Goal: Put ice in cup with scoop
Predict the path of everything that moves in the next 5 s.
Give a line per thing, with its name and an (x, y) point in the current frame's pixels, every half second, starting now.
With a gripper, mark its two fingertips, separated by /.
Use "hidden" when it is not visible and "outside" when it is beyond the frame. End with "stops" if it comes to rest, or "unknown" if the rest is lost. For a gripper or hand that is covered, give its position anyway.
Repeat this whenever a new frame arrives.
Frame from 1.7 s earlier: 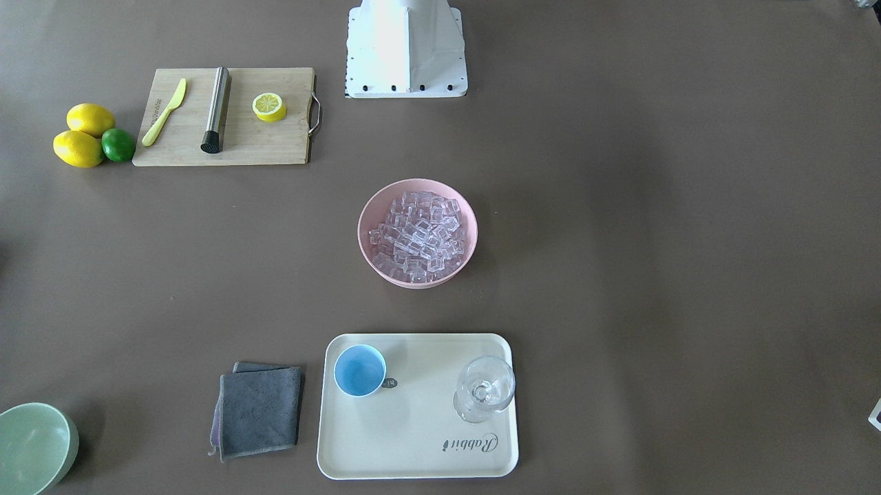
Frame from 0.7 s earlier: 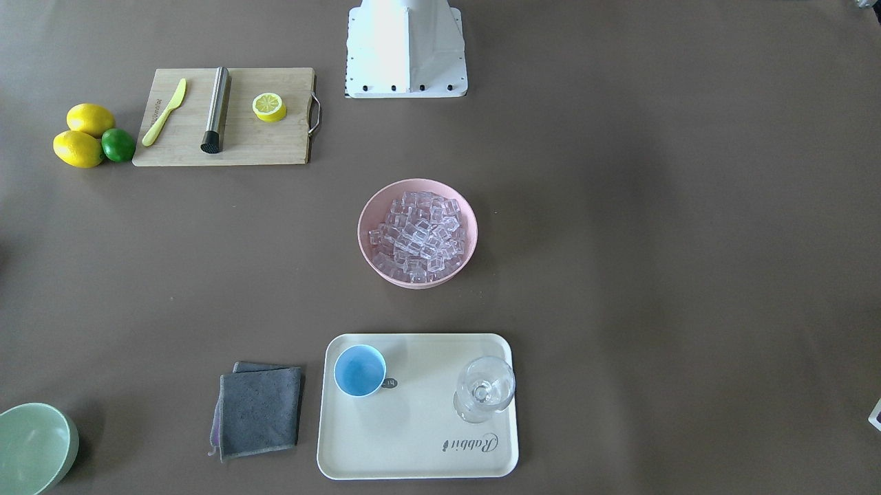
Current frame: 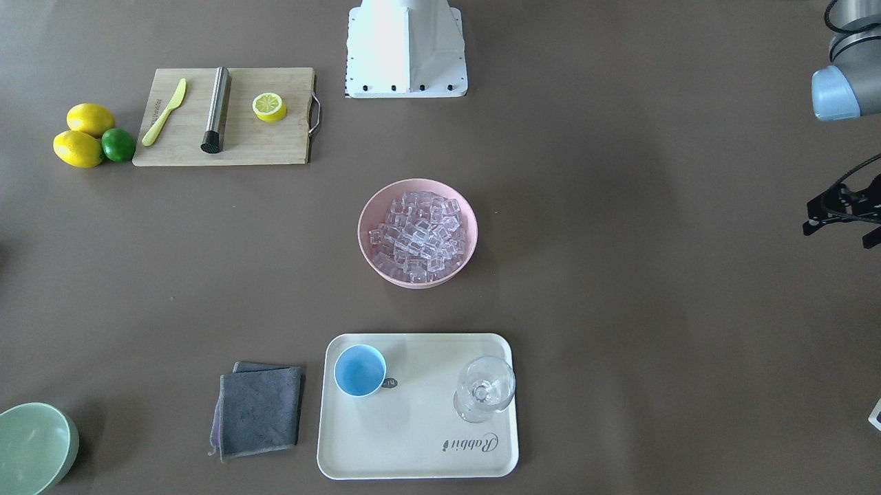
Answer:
metal scoop: hidden hidden hidden hidden hidden hidden hidden hidden (10, 285) (60, 268) (156, 236)
robot's left gripper: (861, 247)/(807, 235) (795, 259)/(742, 238) (770, 281)/(719, 250) (728, 283)/(684, 246) (649, 277)/(617, 235) (567, 262)/(550, 219) (528, 270)/(520, 227) (500, 288)/(497, 242) (493, 289)/(491, 242) (491, 284)/(488, 238) (478, 278)/(475, 232)
robot's right gripper: outside outside outside outside outside outside outside outside outside (24, 190)/(8, 198) (136, 172)/(124, 181)

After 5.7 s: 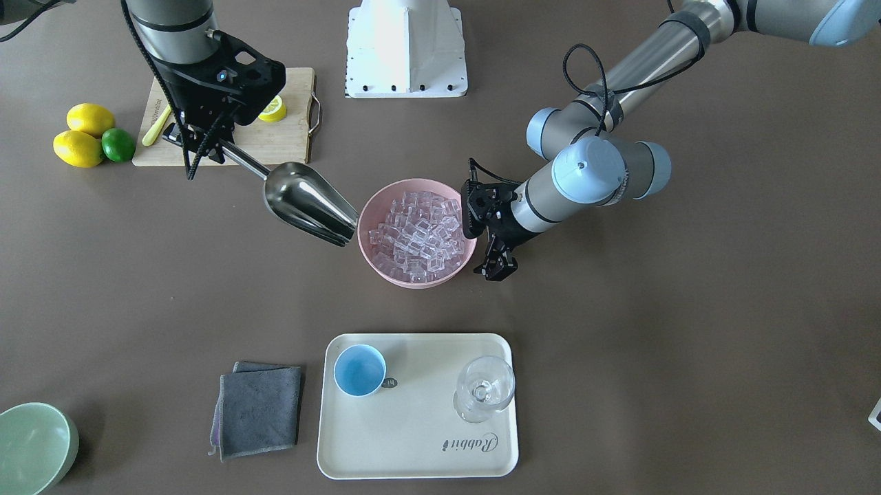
metal scoop: (290, 191) (339, 204) (360, 207) (351, 202) (362, 210) (372, 218) (377, 228) (375, 237) (384, 234) (393, 230) (379, 239)
robot's right gripper: (229, 150)/(220, 160) (295, 157)/(289, 166) (303, 164)/(297, 173) (283, 150)/(277, 159) (302, 154)/(298, 164) (323, 180)/(319, 189) (320, 195)/(315, 203) (318, 209)/(312, 217) (329, 212)/(322, 220) (342, 209)/(335, 217) (344, 200)/(337, 209)

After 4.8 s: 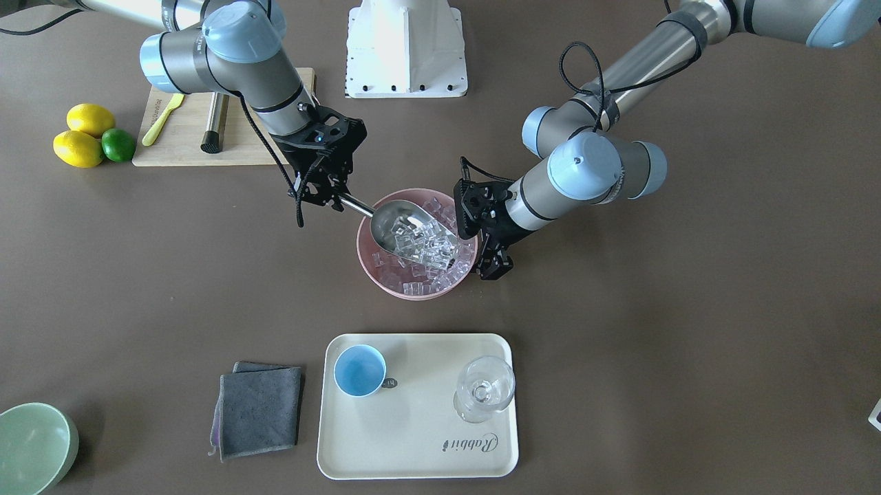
metal scoop: (398, 228) (358, 252) (318, 276) (283, 299) (288, 307) (294, 315) (292, 313) (287, 308) (180, 297) hidden hidden
portion of clear ice cubes: (424, 243) (383, 270) (343, 297) (306, 323) (314, 334) (322, 345) (341, 359) (364, 374) stops
robot's left gripper: (466, 276)/(460, 230) (466, 276)/(460, 230) (475, 279)/(468, 233) (502, 284)/(492, 238) (544, 279)/(522, 233) (618, 281)/(579, 239) (764, 290)/(705, 261) (880, 268)/(820, 259) outside outside outside
robot's right gripper: (347, 201)/(340, 209) (337, 202)/(329, 211) (286, 223)/(275, 232) (246, 238)/(234, 246) (236, 232)/(224, 241) (243, 248)/(231, 256) (241, 248)/(229, 257) (234, 241)/(222, 250) (152, 221)/(138, 229) (69, 205)/(53, 207) outside

